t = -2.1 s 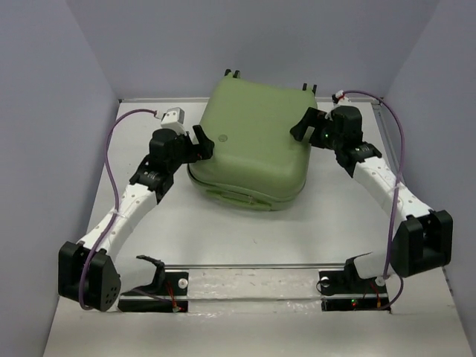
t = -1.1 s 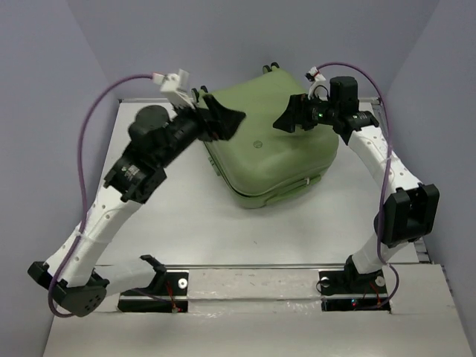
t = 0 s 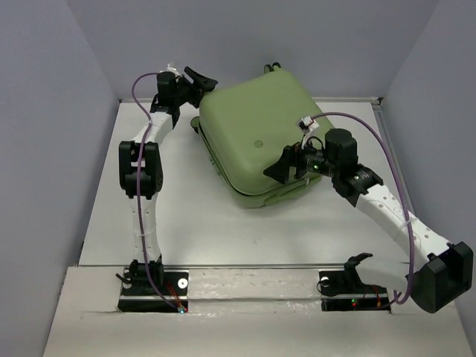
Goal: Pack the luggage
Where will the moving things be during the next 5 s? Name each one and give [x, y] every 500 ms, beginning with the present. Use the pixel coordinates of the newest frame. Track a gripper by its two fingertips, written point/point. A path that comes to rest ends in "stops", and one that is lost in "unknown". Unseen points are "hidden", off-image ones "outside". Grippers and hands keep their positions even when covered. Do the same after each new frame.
robot's left gripper: [211, 94]/[217, 82] [210, 88]/[213, 79] [199, 101]/[204, 92] [194, 110]/[201, 97] [172, 128]/[186, 115] [218, 197]/[230, 193] [229, 195]/[240, 193] [249, 195]/[259, 194] [233, 192]/[252, 191] [188, 119]/[205, 109] [199, 113]/[212, 100]
robot's right gripper: [264, 172]/[277, 161] [276, 178]/[289, 171] [297, 177]/[301, 176] [310, 191]/[316, 192] [311, 178]/[317, 177] [304, 179]/[310, 178] [302, 181]/[302, 181] [269, 213]/[269, 213] [256, 206]/[256, 206] [251, 217]/[266, 212] [257, 220]/[272, 215]

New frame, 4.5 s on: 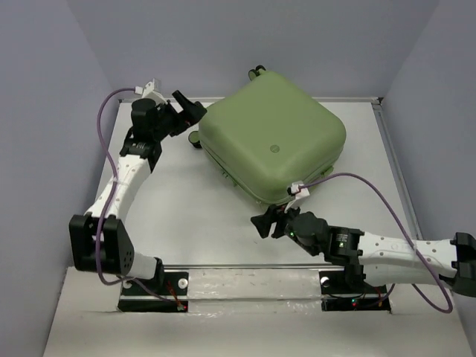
green hard-shell suitcase: [270, 139] [270, 139] [271, 138] [262, 146] [244, 149] [245, 150] [248, 150] [250, 149] [251, 148] stops
robot's left gripper: [188, 119]/[205, 109] [199, 113]/[212, 100] [206, 108]/[213, 97] [192, 136]/[199, 125] [170, 161]/[178, 151] [177, 165]/[185, 156] [179, 168]/[187, 160] [181, 171]/[190, 163] [184, 172]/[192, 164] [183, 163]/[193, 155] [187, 168]/[196, 161]
robot's right gripper: [251, 217]/[266, 212] [257, 220]/[272, 215] [292, 204]/[292, 204] [321, 183]/[321, 183] [301, 150]/[309, 151] [287, 215]/[292, 214] [287, 204]/[297, 203] [288, 198]/[289, 198] [293, 198]/[302, 197] [300, 197]/[312, 198] [298, 194]/[304, 193]

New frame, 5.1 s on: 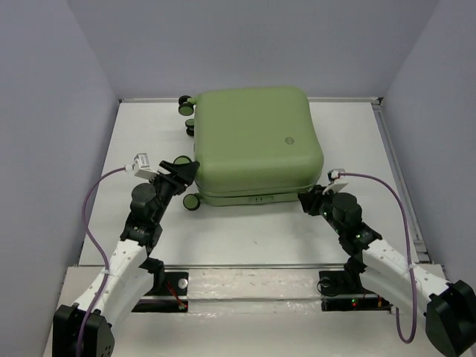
green hard-shell suitcase: [255, 146] [255, 144] [254, 143] [255, 142] [282, 143] [286, 141] [287, 141] [289, 140] [292, 136] stops
robot's left gripper: [187, 169]/[197, 162] [189, 168]/[198, 160] [177, 160]/[186, 151] [194, 165]/[205, 160] [228, 179]/[228, 179] [218, 179]/[227, 178] [213, 170]/[234, 171] [221, 169]/[237, 173] [238, 183]/[240, 184] [239, 181]/[243, 183] [211, 156]/[233, 167]
robot's right gripper: [299, 193]/[305, 193] [294, 194]/[294, 194] [278, 202]/[278, 202] [256, 200]/[256, 200] [243, 182]/[243, 182] [254, 191]/[254, 191] [277, 201]/[289, 198] [303, 187]/[316, 189] [341, 178]/[351, 184] [360, 170]/[370, 178] [351, 164]/[362, 172]

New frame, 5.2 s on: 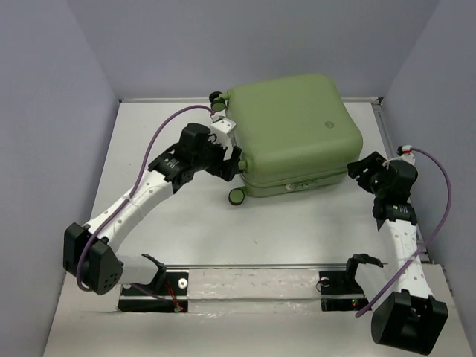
green hard-shell suitcase: [290, 136] [291, 135] [286, 130] [263, 124] [245, 123] [245, 123] [244, 123] [241, 124] [236, 129] stops
robot's left gripper: [217, 157]/[238, 169] [240, 159]/[250, 169] [259, 163]/[268, 173] [267, 169]/[275, 179] [263, 186]/[282, 200] [258, 175]/[279, 184] [273, 174]/[294, 180] [264, 174]/[281, 178] [236, 188]/[252, 190] [236, 195]/[249, 195] [243, 188]/[246, 188]
robot's right gripper: [349, 164]/[360, 172] [342, 166]/[353, 174] [327, 157]/[336, 164] [297, 154]/[308, 158] [300, 171]/[303, 171] [294, 171]/[302, 171] [292, 177]/[300, 176] [291, 179]/[299, 178] [279, 185]/[287, 182] [275, 175]/[282, 171] [274, 173]/[281, 169]

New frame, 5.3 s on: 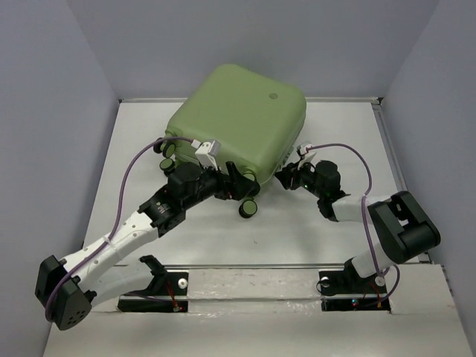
robot's left gripper: [236, 180]/[255, 183] [241, 181]/[260, 185] [245, 182]/[257, 183] [246, 182]/[257, 184] [239, 185]/[249, 186] [239, 185]/[249, 186] [240, 185]/[250, 186] [254, 186]/[265, 185] [254, 185]/[265, 184] [258, 168]/[268, 166] [244, 175]/[254, 174]
robot's right gripper: [275, 172]/[282, 168] [276, 169]/[283, 165] [280, 168]/[286, 165] [287, 164]/[294, 161] [275, 176]/[281, 171] [272, 172]/[276, 168] [275, 170]/[275, 170] [266, 187]/[266, 187] [270, 196]/[270, 196] [230, 236]/[230, 236] [265, 199]/[273, 195]

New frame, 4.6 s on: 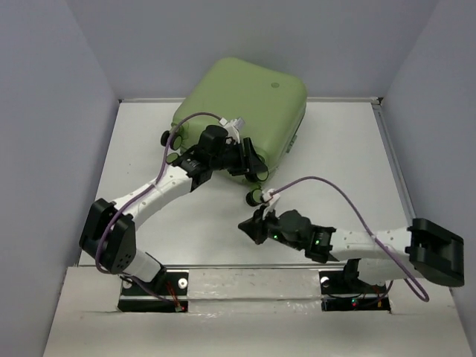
green hard-shell suitcase: [240, 123] [237, 125] [237, 126] [237, 126] [237, 126] [239, 127] [248, 133] [254, 144] [255, 144] [256, 143] [256, 138]
robot's left gripper: [256, 168]/[267, 166] [244, 175]/[254, 175] [242, 177]/[251, 177] [242, 177]/[251, 178] [245, 178]/[254, 178] [251, 177]/[260, 176] [267, 181]/[287, 186] [171, 162]/[197, 161] [175, 169]/[201, 171] [187, 171]/[201, 173] [192, 176]/[206, 177]
robot's right gripper: [239, 224]/[239, 224] [263, 199]/[272, 195] [265, 185]/[274, 181] [258, 185]/[264, 180] [260, 188]/[260, 188] [245, 194]/[245, 194] [269, 203]/[269, 203] [277, 215]/[277, 215] [276, 218]/[276, 218] [280, 210]/[291, 209] [307, 189]/[320, 192]

